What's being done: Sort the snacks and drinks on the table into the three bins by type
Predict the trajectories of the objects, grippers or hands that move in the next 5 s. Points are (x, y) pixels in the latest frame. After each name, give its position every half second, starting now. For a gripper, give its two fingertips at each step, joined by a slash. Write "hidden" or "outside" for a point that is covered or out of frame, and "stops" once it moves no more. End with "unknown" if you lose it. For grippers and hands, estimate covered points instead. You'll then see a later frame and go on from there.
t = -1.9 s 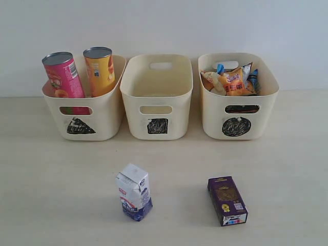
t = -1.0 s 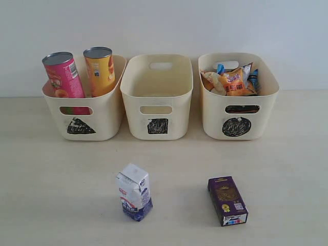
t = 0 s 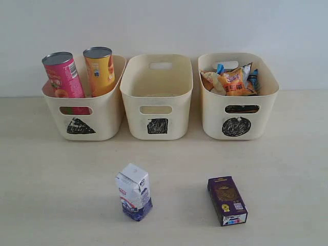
white and blue milk carton: (134, 192) (134, 192) (134, 192) (134, 192) (134, 192) (134, 192) (134, 191) (136, 116) (149, 57) (151, 68) (161, 95)
robot's left gripper: outside (10, 58)/(12, 58) (74, 119)/(75, 121) (90, 164)/(102, 187) (116, 177)/(127, 217) (135, 162)/(148, 201) (140, 168)/(150, 189) (135, 87)/(149, 102) (146, 19)/(165, 29) (149, 51)/(166, 59) (146, 54)/(174, 65)

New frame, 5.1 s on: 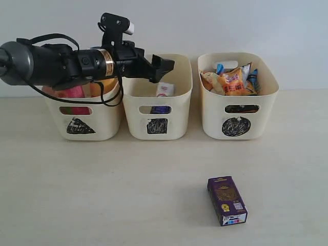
purple drink carton: (227, 201) (227, 201) (227, 201) (227, 201) (227, 201) (227, 201) (227, 201) (227, 201) (224, 200) (212, 194) (200, 179)
robot's left gripper: (147, 55)/(174, 65) (152, 46)/(154, 47) (103, 11)/(105, 12) (28, 23)/(30, 24) (112, 77)/(113, 79) (175, 142)/(177, 144) (208, 156)/(257, 182) (204, 175)/(252, 195) (208, 184)/(245, 199) (209, 173)/(232, 187) (201, 165)/(221, 181)

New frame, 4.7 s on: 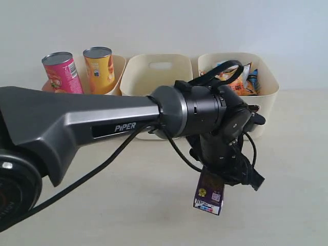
purple drink carton: (211, 188) (190, 171) (170, 154) (159, 145) (159, 145) (159, 145) (159, 145) (161, 145) (161, 146) (158, 140) (169, 97)
robot's left gripper: (211, 165)/(232, 181) (176, 166)/(193, 183) (192, 105)/(197, 110) (175, 76)/(176, 77) (178, 139)/(179, 141) (142, 129)/(181, 149) (144, 136)/(184, 149) (146, 139)/(183, 149) (150, 139)/(181, 147) (142, 130)/(175, 139) (154, 93)/(190, 107)

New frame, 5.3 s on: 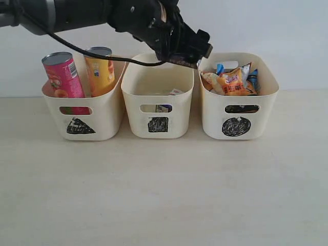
purple drink carton: (182, 57) (159, 71) (156, 108) hidden hidden hidden hidden hidden hidden hidden hidden
robot's left gripper: (165, 37)/(201, 52) (137, 58)/(168, 68) (130, 60)/(166, 71) (111, 59)/(112, 60) (70, 66)/(72, 67) (29, 106)/(31, 107) outside outside outside outside outside

